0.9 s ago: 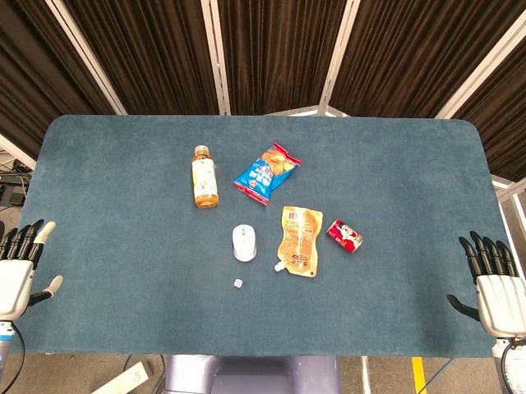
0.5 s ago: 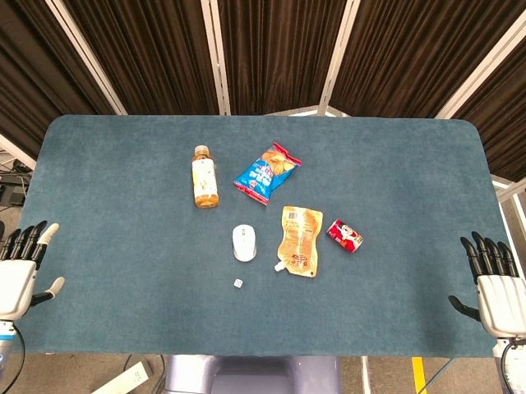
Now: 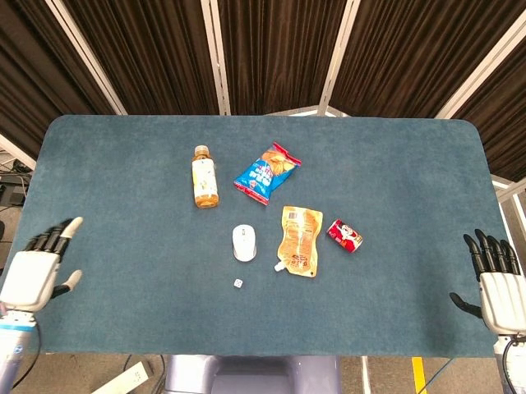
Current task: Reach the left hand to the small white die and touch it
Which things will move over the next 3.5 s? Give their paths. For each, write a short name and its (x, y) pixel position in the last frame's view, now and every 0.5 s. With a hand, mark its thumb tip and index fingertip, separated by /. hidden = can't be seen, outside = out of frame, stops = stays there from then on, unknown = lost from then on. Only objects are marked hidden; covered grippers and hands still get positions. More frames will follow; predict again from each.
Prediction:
left robot hand: (80, 272)/(81, 218) (152, 277)/(174, 240) (182, 295)/(208, 264) (205, 304)/(229, 275) (215, 307)/(240, 280) (213, 313)/(239, 283) (206, 317)/(233, 287) (197, 318)/(223, 289)
right robot hand: (451, 294)/(465, 235) (455, 291)/(473, 232) (460, 290)/(481, 231) (462, 290)/(482, 231) (462, 291)/(484, 231) (462, 291)/(484, 231) (461, 291)/(482, 232) (459, 292)/(479, 233)

